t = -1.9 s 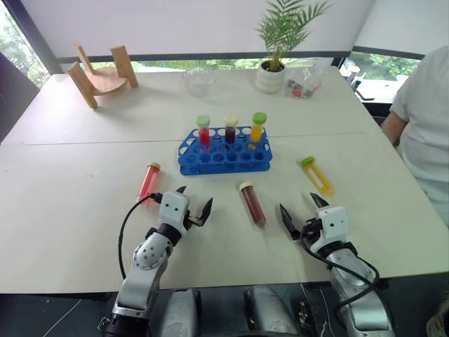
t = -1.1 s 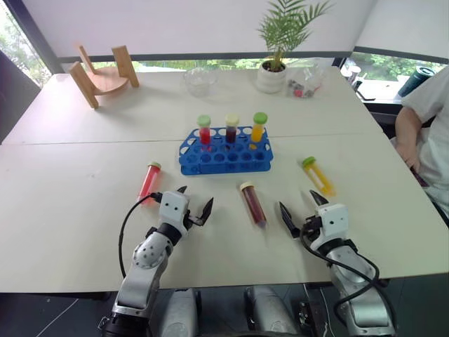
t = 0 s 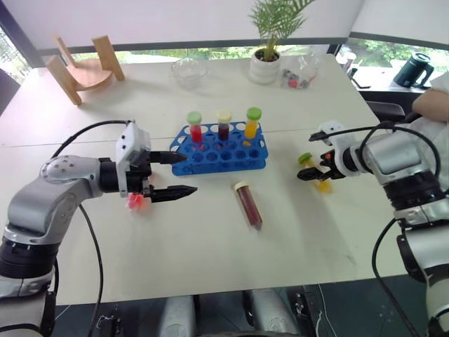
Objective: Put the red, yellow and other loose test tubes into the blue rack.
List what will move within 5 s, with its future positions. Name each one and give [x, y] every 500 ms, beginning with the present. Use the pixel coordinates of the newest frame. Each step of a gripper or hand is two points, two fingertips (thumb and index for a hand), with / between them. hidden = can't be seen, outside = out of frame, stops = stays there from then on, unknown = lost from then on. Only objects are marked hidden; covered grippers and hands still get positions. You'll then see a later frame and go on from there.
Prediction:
yellow test tube with green cap: [315, 173] [309, 171] [275, 115] [255, 127] [252, 139] [251, 145] [249, 145] stops
dark brown test tube with cream cap: [249, 205] [246, 204] [246, 203] [244, 203] [244, 203] [245, 203] [243, 203] [239, 204] [225, 171] [230, 128] [225, 132]
left gripper: [187, 157]/[198, 189] [188, 157]/[198, 190] [183, 156]/[194, 186] [182, 155]/[194, 184] [181, 154]/[194, 183] [180, 154]/[194, 183] [186, 156]/[199, 185] [187, 157]/[200, 186] [174, 152]/[190, 180] [165, 148]/[181, 175] [164, 150]/[181, 176]
right gripper: [297, 176]/[309, 139] [295, 168]/[309, 156] [264, 106]/[283, 103] [246, 118]/[262, 114] [238, 135]/[259, 128] [235, 160]/[260, 143] [236, 197]/[253, 177] [223, 209]/[226, 187] [216, 172]/[224, 159] [217, 113]/[235, 111] [213, 118]/[230, 116]
human hand on the right: outside outside outside outside outside outside outside [436, 122]/[442, 132] [422, 167]/[410, 180] [409, 166]/[405, 174] [407, 169]/[403, 175]

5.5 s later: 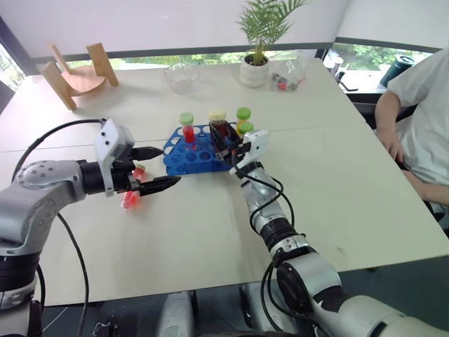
yellow test tube with green cap: [246, 142] [250, 142] [252, 144] [251, 143] [252, 144] [252, 144] [253, 145] [255, 145] stops
dark brown test tube with cream cap: [221, 137] [224, 134] [224, 136] [222, 135] [222, 139] [223, 144] [224, 147] [226, 148] stops
red test tube with green cap: [133, 187] [134, 187] [135, 187] [135, 187] [136, 186] [136, 185] [140, 179] [157, 153] [174, 127] [196, 127] [203, 136]
left gripper: [164, 152]/[181, 178] [166, 154]/[183, 181] [169, 159]/[186, 185] [170, 159]/[186, 186] [160, 158]/[179, 182] [147, 157]/[169, 178] [137, 148]/[162, 164] [153, 129]/[175, 140] [169, 109]/[188, 116] [191, 112]/[208, 117] [197, 124]/[214, 129]
right gripper: [209, 123]/[225, 121] [215, 121]/[231, 119] [214, 123]/[232, 121] [213, 122]/[229, 120] [219, 137]/[238, 129] [226, 157]/[249, 141] [233, 178]/[253, 150] [239, 179]/[257, 147] [245, 179]/[261, 144] stops
human hand on the left: [402, 157]/[394, 161] [401, 158]/[394, 162] [402, 160]/[395, 163] [400, 159]/[394, 162] [401, 159]/[395, 162] [402, 160]/[396, 164] [403, 161]/[398, 165] [405, 162]/[400, 166] stops

